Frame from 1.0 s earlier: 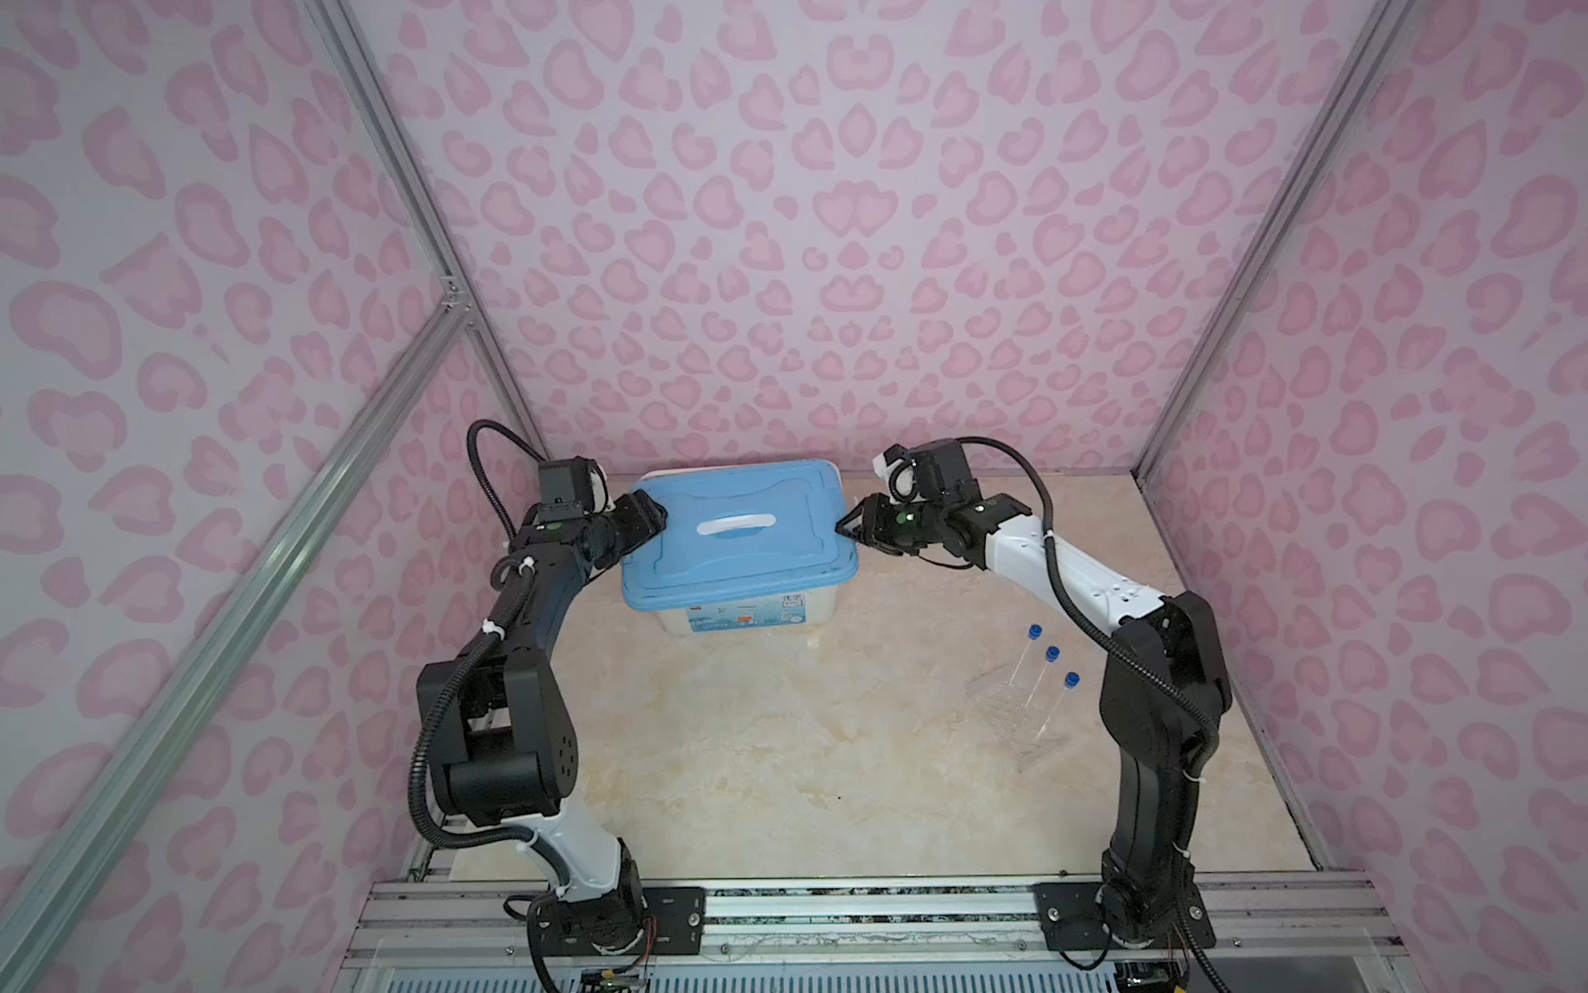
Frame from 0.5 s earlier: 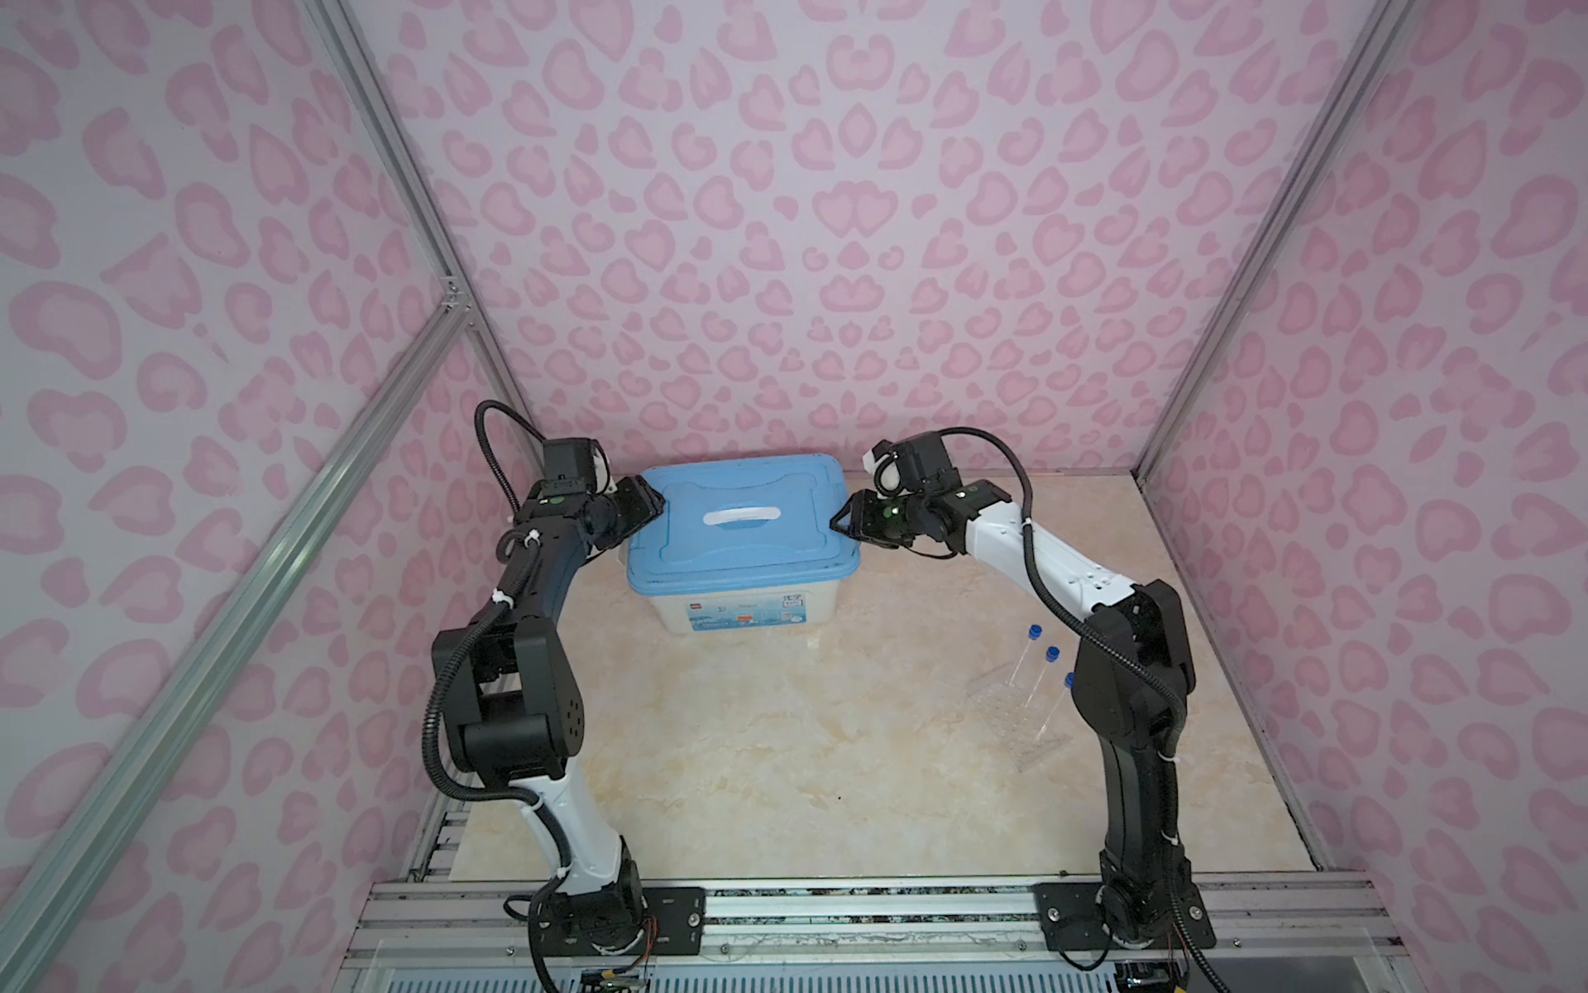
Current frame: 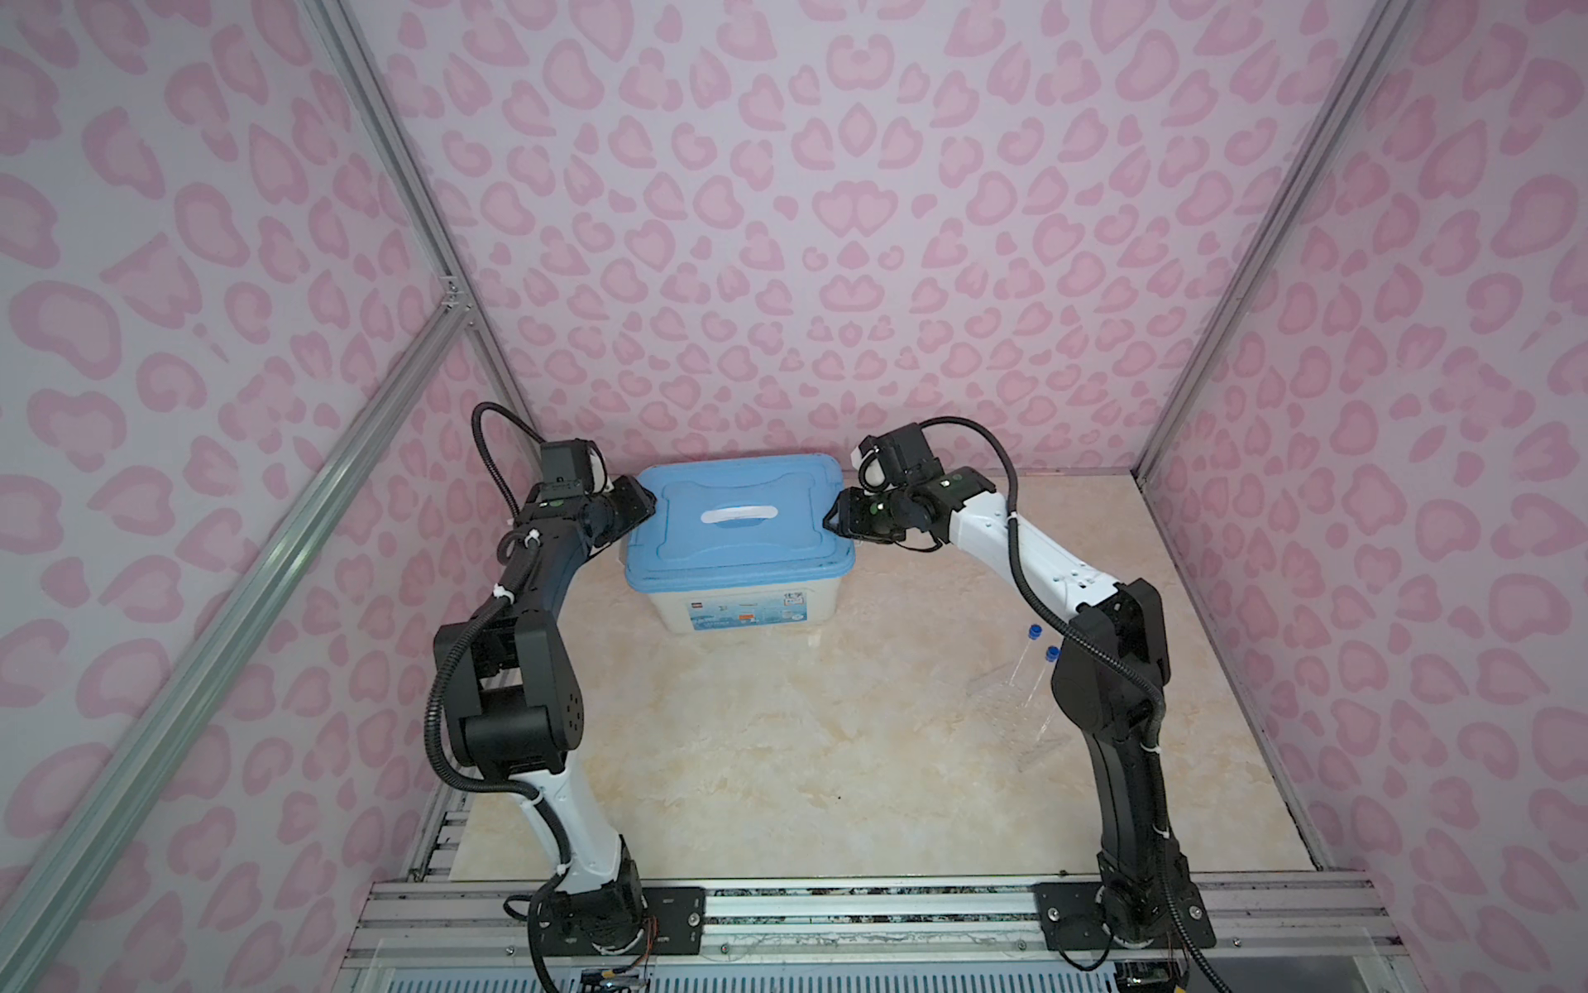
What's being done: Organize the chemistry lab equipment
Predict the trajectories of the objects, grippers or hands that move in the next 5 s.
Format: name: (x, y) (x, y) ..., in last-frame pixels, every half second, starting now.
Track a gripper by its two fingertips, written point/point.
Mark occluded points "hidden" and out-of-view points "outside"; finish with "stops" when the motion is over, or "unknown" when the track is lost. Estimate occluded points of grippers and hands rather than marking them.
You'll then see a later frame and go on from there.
storage box with blue lid: (739, 541) (774, 549) (777, 551) (777, 551) (778, 551) (781, 551) (790, 549) (791, 549) (790, 553) (807, 558) (813, 560)
robot's left gripper: (636, 516)/(656, 502) (670, 527)/(684, 518) (668, 536)/(685, 525) (635, 541)/(668, 517) (660, 554)/(687, 531) (670, 539)/(693, 529) (677, 538)/(698, 530) (681, 539)/(701, 531) (681, 541)/(702, 533) (694, 542)/(714, 534) (648, 528)/(700, 502)
robot's right gripper: (823, 525)/(846, 528) (849, 537)/(877, 541) (849, 536)/(880, 539) (855, 531)/(887, 532) (852, 533)/(884, 534) (855, 533)/(887, 533) (867, 531)/(914, 534) (865, 533)/(904, 543) (869, 536)/(898, 538) (879, 544)/(913, 542) (914, 517)/(973, 518)

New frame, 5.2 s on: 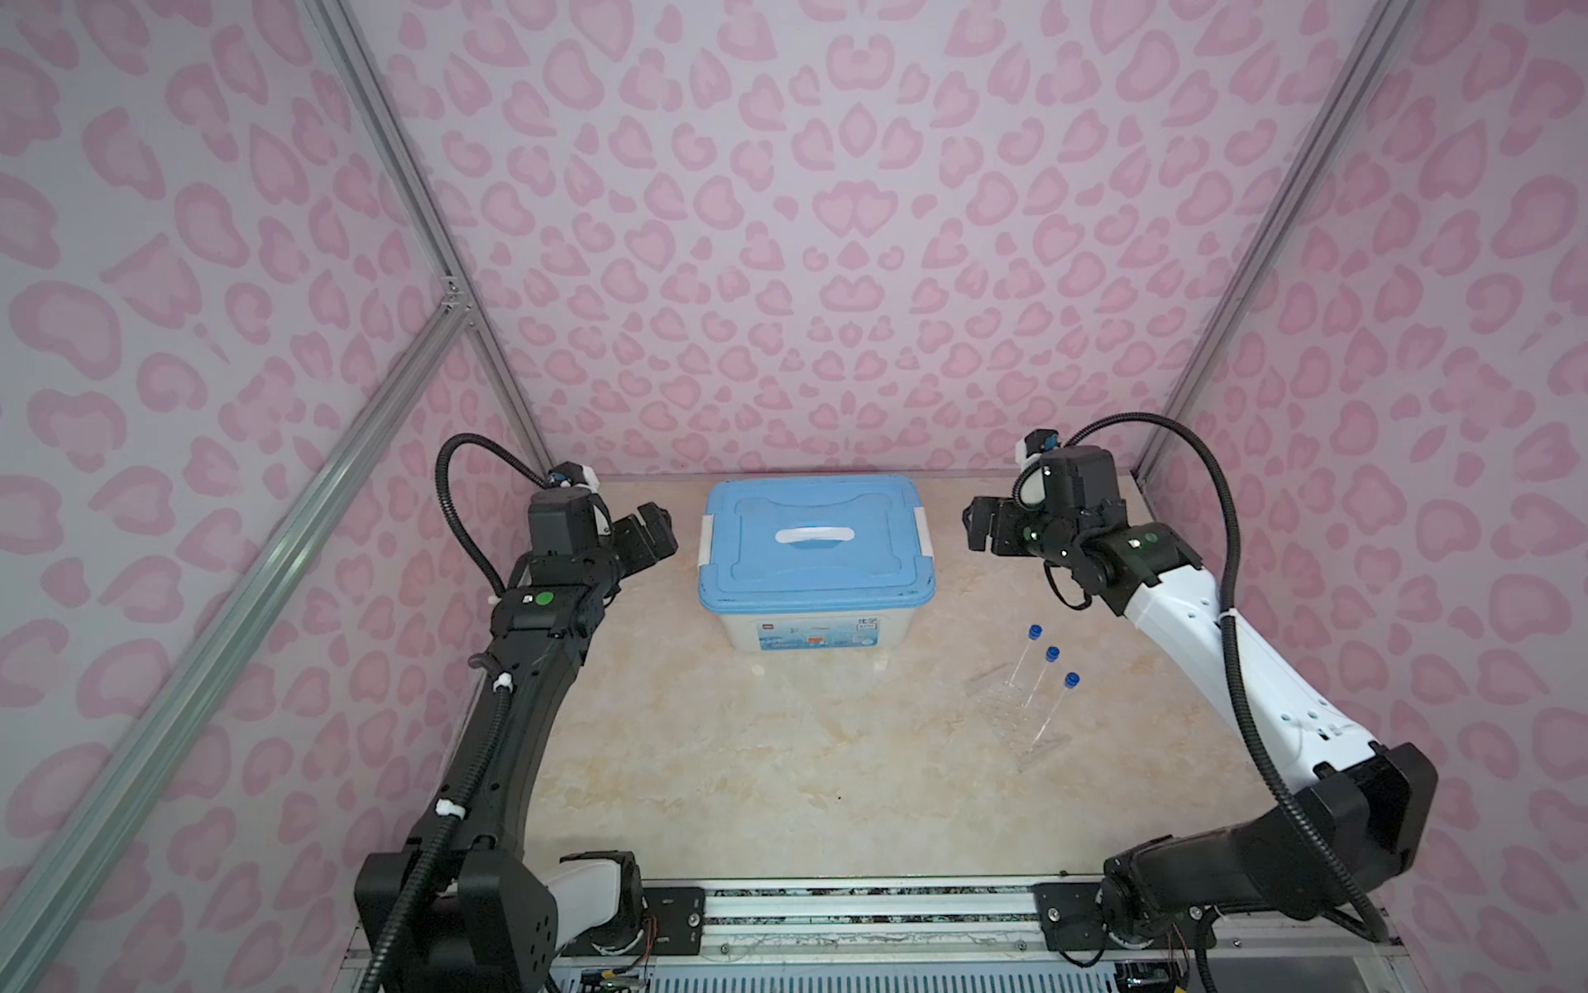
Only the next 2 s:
robot's left gripper: (608, 541)/(665, 515) (561, 603)/(624, 578) (591, 616)/(652, 602) (618, 610)/(677, 607) (615, 607)/(675, 603)
robot's right gripper: (965, 515)/(1028, 518) (1085, 570)/(1152, 584) (1063, 611)/(1124, 622) (1043, 597)/(1104, 601) (1042, 601)/(1103, 604)

